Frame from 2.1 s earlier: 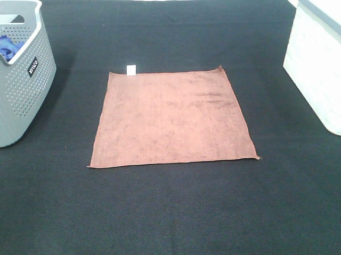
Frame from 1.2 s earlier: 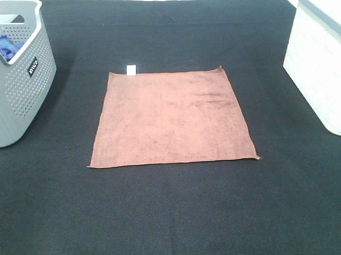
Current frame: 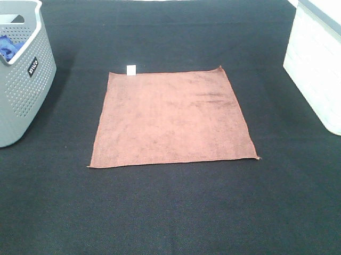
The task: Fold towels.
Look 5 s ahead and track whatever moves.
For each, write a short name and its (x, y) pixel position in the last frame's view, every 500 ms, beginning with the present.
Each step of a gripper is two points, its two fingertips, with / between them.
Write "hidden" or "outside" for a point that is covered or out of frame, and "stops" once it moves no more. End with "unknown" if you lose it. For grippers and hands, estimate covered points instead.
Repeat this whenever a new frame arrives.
left gripper: outside outside outside outside outside outside (67, 117)/(45, 132) (87, 126)/(65, 141) (107, 135)/(84, 149) (117, 142)/(100, 153) (116, 145)/(112, 150)
right gripper: outside outside outside outside outside outside (290, 105)/(328, 117) (271, 118)/(304, 129) (251, 130)/(280, 141) (239, 139)/(259, 147) (237, 142)/(242, 146)

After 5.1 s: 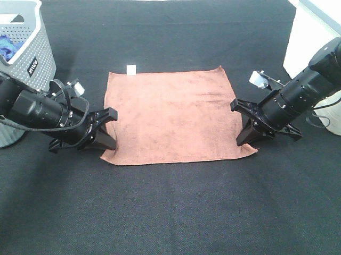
orange towel: (172, 119) (168, 121) (165, 140) (164, 127) (163, 109) (164, 110) (165, 111) (165, 111) (165, 111) (145, 107) (139, 103)
left gripper: (116, 146)/(114, 149) (96, 153)/(92, 157) (79, 168)/(75, 173) (84, 132)/(81, 136) (93, 87)/(91, 91) (102, 90)/(87, 94) (111, 94)/(84, 97) (112, 106)/(83, 112) (110, 114)/(97, 118) (90, 95)/(85, 97) (99, 67)/(95, 69)
right gripper: (237, 142)/(240, 146) (243, 141)/(246, 145) (251, 169)/(254, 173) (240, 132)/(243, 136) (227, 85)/(230, 88) (223, 94)/(239, 100) (220, 102)/(248, 113) (222, 108)/(252, 117) stops

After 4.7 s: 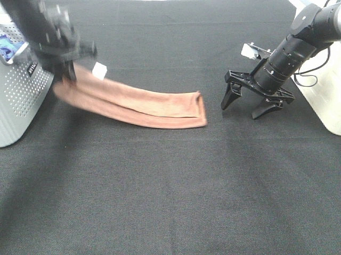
orange towel: (129, 104) (148, 103) (164, 108) (167, 107) stops
left gripper: (75, 80)/(70, 81) (124, 65)/(120, 68) (182, 88)/(176, 91) (208, 76)/(190, 89) (191, 55)/(171, 64) (166, 47)/(149, 57) (151, 43)/(135, 53) (135, 36)/(117, 43) (94, 19)/(70, 21) outside outside
right gripper: (223, 109)/(253, 118) (223, 109)/(253, 118) (223, 109)/(253, 118) (220, 106)/(251, 116) (207, 84)/(237, 97) (185, 84)/(210, 101) (181, 88)/(202, 105) (204, 84)/(230, 97) (228, 63)/(261, 74) (294, 49)/(327, 72) outside

